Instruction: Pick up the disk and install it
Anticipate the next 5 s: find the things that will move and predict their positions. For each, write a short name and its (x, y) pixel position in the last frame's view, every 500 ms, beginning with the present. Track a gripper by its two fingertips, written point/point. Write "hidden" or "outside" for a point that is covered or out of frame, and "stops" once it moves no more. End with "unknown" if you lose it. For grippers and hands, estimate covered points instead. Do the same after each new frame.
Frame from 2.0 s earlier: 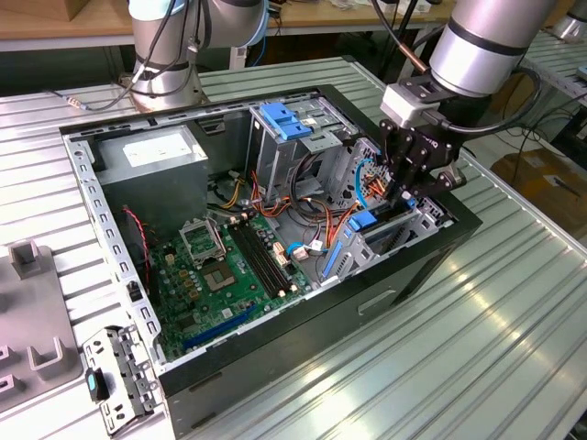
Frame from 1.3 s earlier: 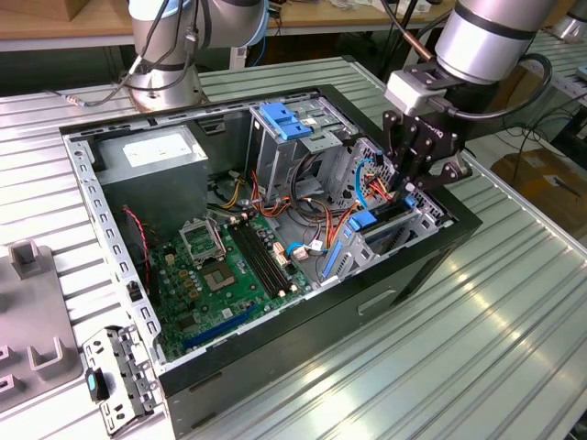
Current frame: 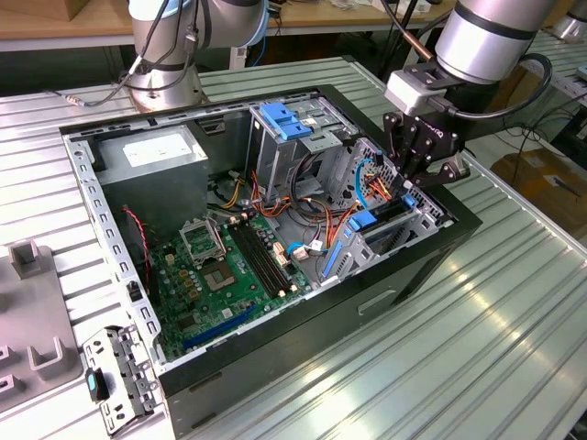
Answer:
gripper: (398, 191)/(399, 191) (398, 191)/(399, 191) (396, 192)/(396, 192) (385, 196)/(385, 197) (386, 194)/(387, 194) (393, 181)/(394, 182) (399, 176)/(399, 176) (399, 173)/(399, 173) (393, 166)/(394, 167) (385, 159)/(386, 159) (374, 148)/(374, 148)

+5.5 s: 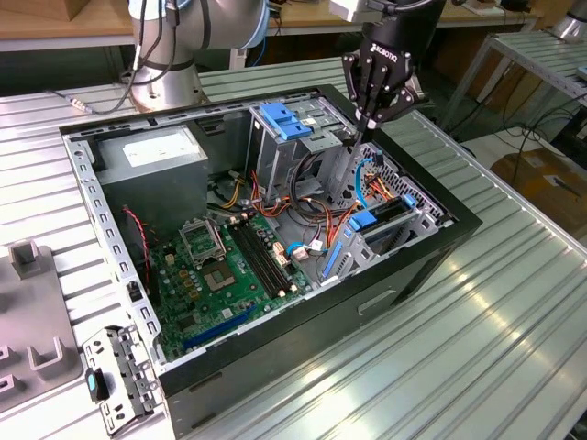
gripper: (366, 140)/(366, 141) (364, 139)/(365, 139) (364, 139)/(365, 139) (364, 139)/(365, 139) (373, 143)/(373, 144) (379, 144)/(379, 145) (376, 148)/(384, 152) (376, 156)/(384, 159) (376, 161)/(383, 165) stops

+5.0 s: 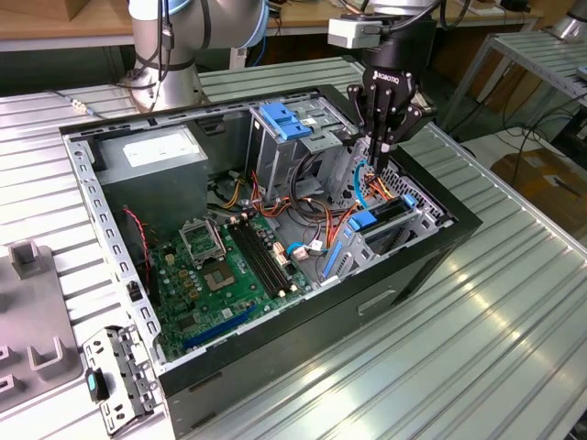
gripper: (378, 163)/(381, 164) (377, 164)/(380, 166) (379, 169)/(382, 171) (383, 175)/(386, 177) (384, 178)/(387, 181) (384, 179)/(387, 181) (384, 179)/(387, 181) (384, 179)/(388, 181) (387, 182)/(390, 184) stops

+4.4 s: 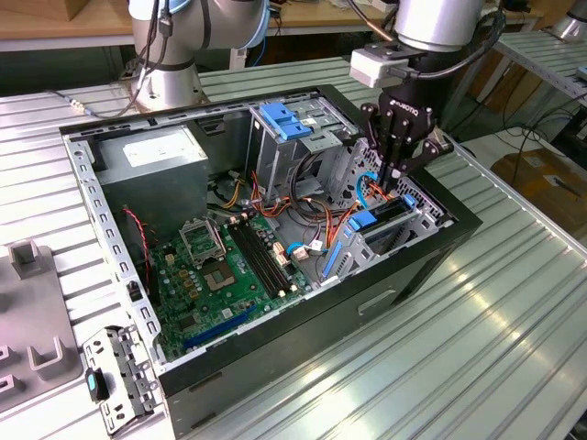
gripper: (386, 183)/(390, 185) (388, 184)/(391, 187) (388, 184)/(392, 187) (387, 185)/(390, 188) (379, 188)/(382, 191) (379, 192)/(382, 195) (379, 193)/(382, 195) (379, 193)/(383, 195) (382, 193)/(385, 195) (387, 195)/(390, 198) (386, 195)/(389, 198)

